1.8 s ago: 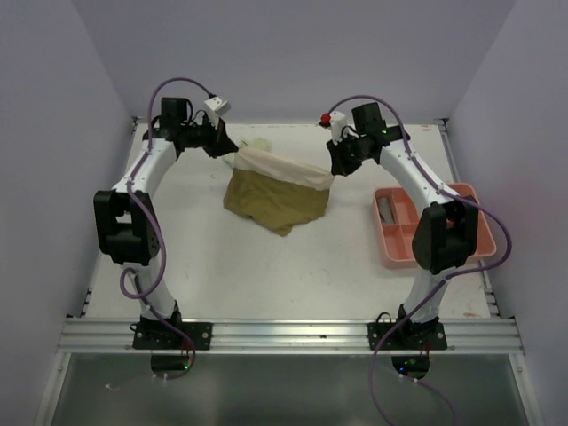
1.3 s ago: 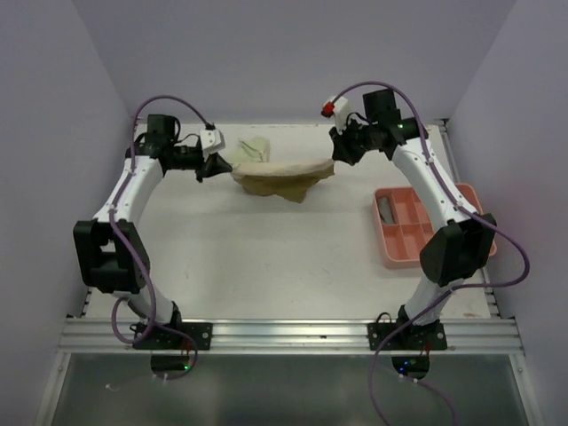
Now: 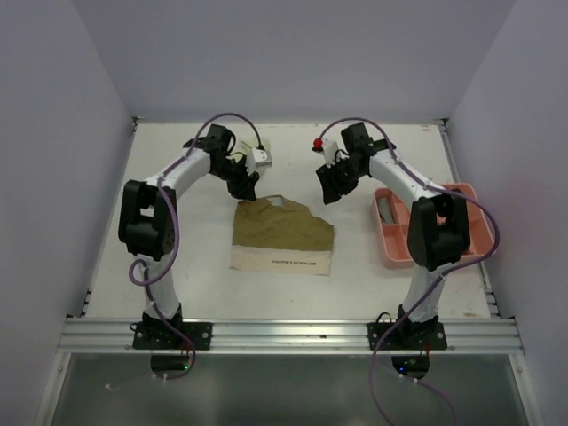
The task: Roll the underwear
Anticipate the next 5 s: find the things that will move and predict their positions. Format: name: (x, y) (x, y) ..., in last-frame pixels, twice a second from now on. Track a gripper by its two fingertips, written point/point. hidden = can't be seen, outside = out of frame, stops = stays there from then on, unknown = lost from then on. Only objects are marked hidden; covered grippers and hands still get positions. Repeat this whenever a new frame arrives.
robot's left gripper: (254, 192)/(255, 199) (242, 218)/(242, 218) (231, 236)/(231, 236) (238, 256)/(239, 259) (241, 245)/(242, 250) (241, 248)/(242, 252) (238, 243)/(240, 248) (237, 242)/(240, 248) (233, 244)/(233, 253) (238, 252)/(238, 259) (235, 243)/(236, 249)
robot's right gripper: (324, 203)/(333, 197) (321, 232)/(330, 223) (327, 245)/(332, 241) (308, 188)/(311, 184) (313, 215)/(316, 212) (288, 270)/(289, 266) (286, 274)/(289, 269) (286, 278)/(288, 274) (286, 273)/(286, 273) stops

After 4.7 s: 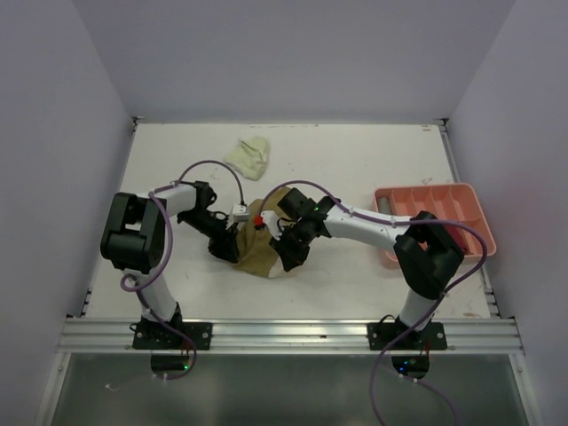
olive underwear with cream waistband: (278, 233) (277, 233) (277, 233) (276, 231) (275, 217) (272, 180) (273, 173) (279, 199) (284, 225) (286, 233) (279, 239)
robot's left gripper: (239, 256)/(239, 262) (238, 244)/(239, 249) (242, 255)/(243, 260) (241, 260)/(241, 261) (244, 215)/(244, 215) (241, 159)/(241, 159) (250, 101)/(250, 101) (246, 198)/(246, 200) (235, 237)/(234, 246) (255, 219)/(258, 222) (240, 225)/(243, 228)
robot's right gripper: (286, 269)/(286, 269) (287, 270)/(287, 270) (288, 270)/(288, 270) (289, 272)/(289, 271) (289, 243)/(289, 243) (311, 158)/(311, 158) (314, 105)/(314, 105) (307, 212)/(307, 210) (305, 243)/(306, 237) (300, 232)/(301, 231) (288, 268)/(291, 265)

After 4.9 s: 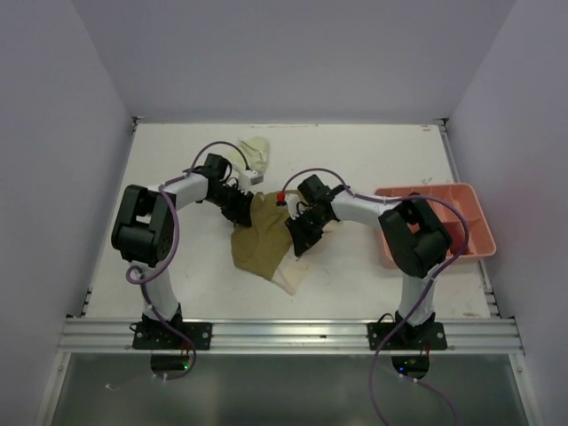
olive underwear with cream waistband: (280, 239) (276, 241) (271, 243) stops
robot's left gripper: (249, 223)/(251, 225) (245, 198)/(248, 203) (258, 197)/(262, 200) (250, 196)/(254, 198) (288, 176)/(292, 180) (290, 188)/(293, 191) (289, 191)/(293, 194) (288, 191)/(291, 193) (287, 189)/(290, 191) (287, 188)/(290, 190) (269, 191)/(273, 201)
robot's right gripper: (296, 255)/(297, 254) (301, 212)/(305, 208) (313, 226)/(316, 224) (316, 236)/(319, 234) (315, 224)/(321, 219) (323, 231)/(329, 227) (321, 240)/(330, 233) (327, 239)/(332, 234) (329, 238)/(332, 235) stops

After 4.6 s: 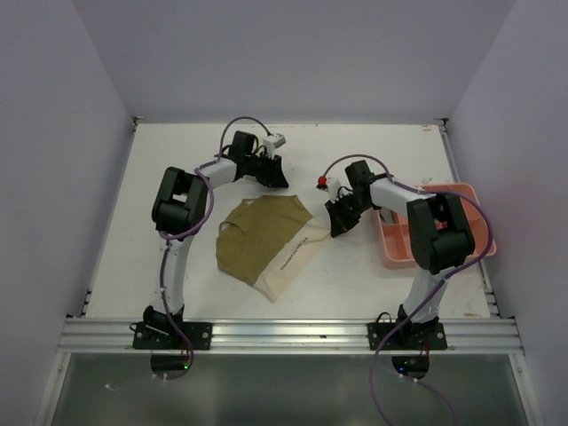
robot's left gripper: (284, 184)/(288, 186) (260, 198)/(261, 212) (260, 268)/(252, 281) (269, 282)/(262, 291) (267, 289)/(266, 290) (257, 300)/(257, 300) (257, 302)/(257, 302) (267, 285)/(259, 296) (290, 213)/(292, 218) (303, 209)/(306, 210) (310, 178)/(313, 181)
robot's right gripper: (332, 235)/(332, 235) (331, 236)/(331, 236) (331, 236)/(331, 236) (331, 236)/(331, 236) (331, 236)/(331, 236) (331, 236)/(331, 236) (335, 252)/(338, 249) (314, 226)/(314, 226) (312, 244)/(312, 244) (311, 245)/(312, 245) (310, 238)/(314, 236)

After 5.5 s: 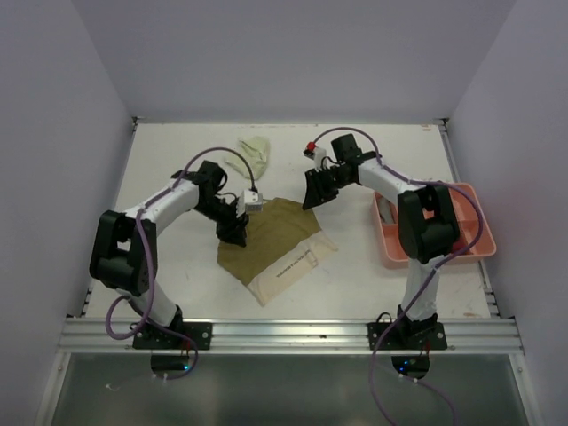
olive underwear with cream waistband: (272, 248) (275, 251) (273, 247) (258, 239) (260, 238) (260, 235) (255, 225) stops
robot's left gripper: (246, 237)/(246, 245) (234, 270)/(234, 275) (225, 245)/(226, 251) (222, 194)/(226, 206) (225, 237)/(230, 244) (237, 205)/(242, 210) (230, 211)/(233, 222) (217, 263)/(215, 274) (208, 251)/(208, 260) (204, 253)/(204, 263) (205, 251)/(204, 264)
robot's right gripper: (303, 208)/(308, 206) (300, 213)/(304, 212) (314, 230)/(316, 229) (296, 196)/(299, 194) (285, 216)/(289, 215) (297, 251)/(301, 250) (291, 221)/(294, 216) (278, 269)/(276, 260) (263, 282)/(260, 274) (261, 278)/(257, 271) (278, 285)/(268, 274)

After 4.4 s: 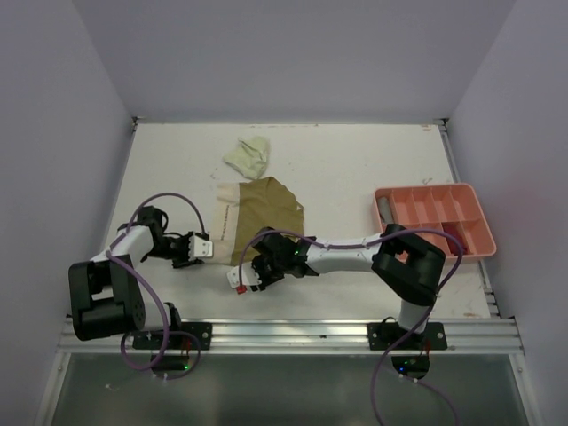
olive underwear with cream waistband: (256, 225) (256, 225) (256, 225) (256, 225) (256, 226) (256, 227) (257, 228) (257, 228) (256, 230) (255, 241) (259, 253)
robot's left gripper: (204, 252)/(204, 262) (205, 251)/(205, 264) (204, 244)/(203, 257) (204, 244)/(203, 257) (206, 263)/(204, 272) (211, 267)/(208, 277) (212, 263)/(209, 272) (212, 262)/(209, 271) (214, 268)/(214, 268) (209, 283)/(209, 283) (217, 262)/(217, 262)
robot's right gripper: (260, 279)/(257, 271) (278, 283)/(269, 272) (260, 279)/(253, 273) (261, 271)/(257, 268) (261, 274)/(260, 274) (262, 277)/(262, 277) stops

